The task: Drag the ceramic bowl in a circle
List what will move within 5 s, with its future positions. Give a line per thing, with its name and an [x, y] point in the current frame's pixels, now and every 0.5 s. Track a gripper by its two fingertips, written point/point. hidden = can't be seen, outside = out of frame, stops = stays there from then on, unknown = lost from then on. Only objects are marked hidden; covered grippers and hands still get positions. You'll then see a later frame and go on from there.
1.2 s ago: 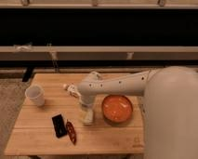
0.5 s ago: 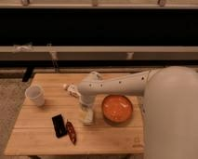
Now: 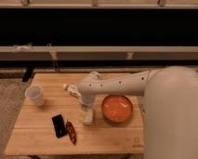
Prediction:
orange ceramic bowl: [117, 109] [117, 109] [117, 109] [117, 109] [117, 109] [117, 109] [117, 109] [118, 108] [121, 104] [125, 100] [116, 94]
robot's right gripper: [80, 121]/[86, 103] [80, 121]/[86, 103] [80, 121]/[86, 103] [82, 120]/[87, 101] [92, 118]/[99, 100] [100, 123]/[109, 105] [102, 125]/[111, 108] [106, 122]/[111, 114] [113, 117]/[114, 116] [117, 110]/[117, 109] [110, 103]/[110, 102]

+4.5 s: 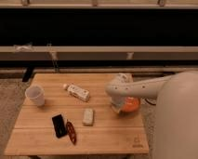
orange ceramic bowl: [125, 100] [116, 94] [109, 92] [107, 98] [109, 101] [118, 97] [123, 93] [111, 91] [105, 94] [106, 97] [106, 100]
robot's right gripper: [117, 110]/[117, 109] [110, 103]/[110, 102] [97, 100]/[98, 99] [94, 109]/[94, 108] [104, 117]/[105, 116] [115, 115]/[116, 114] [116, 104]/[116, 103] [105, 100]/[105, 99] [97, 107]/[98, 103] [98, 116]/[102, 102] [98, 117]/[104, 99]

